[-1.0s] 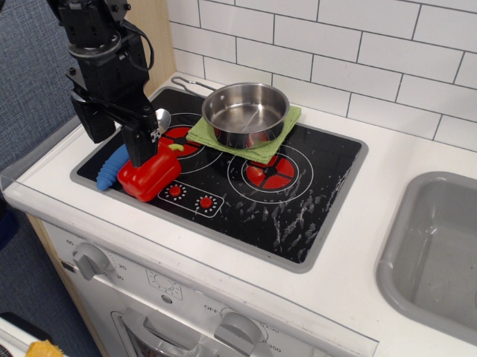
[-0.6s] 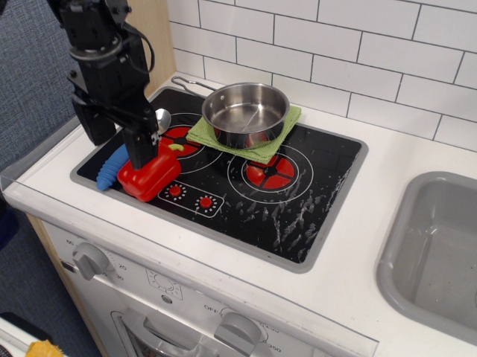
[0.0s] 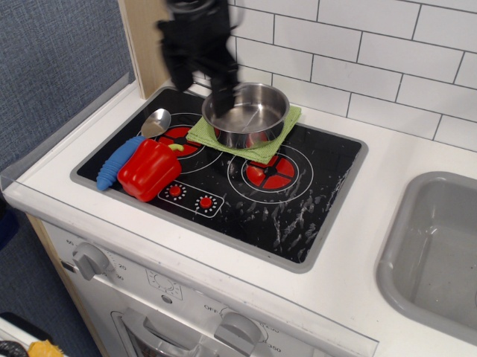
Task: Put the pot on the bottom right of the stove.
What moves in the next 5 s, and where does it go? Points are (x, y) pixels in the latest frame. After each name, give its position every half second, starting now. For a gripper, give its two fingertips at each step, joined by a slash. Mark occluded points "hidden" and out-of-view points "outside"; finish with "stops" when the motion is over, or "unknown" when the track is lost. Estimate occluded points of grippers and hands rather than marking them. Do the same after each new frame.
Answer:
small steel pot with wire handle: (244, 115) (244, 115) (244, 115) (247, 112) (255, 94) (249, 135) (253, 208) (252, 232) (255, 239) (252, 235) (250, 232)
black robot gripper: (183, 89)/(223, 114) (259, 100)/(297, 121) (268, 126)/(300, 145) (274, 135)/(285, 141) (282, 111)/(293, 116) (278, 166)/(289, 173) (279, 254)/(289, 262) (281, 274)/(293, 282) (271, 261)/(304, 297) (259, 247)/(298, 284) (255, 228)/(297, 269)

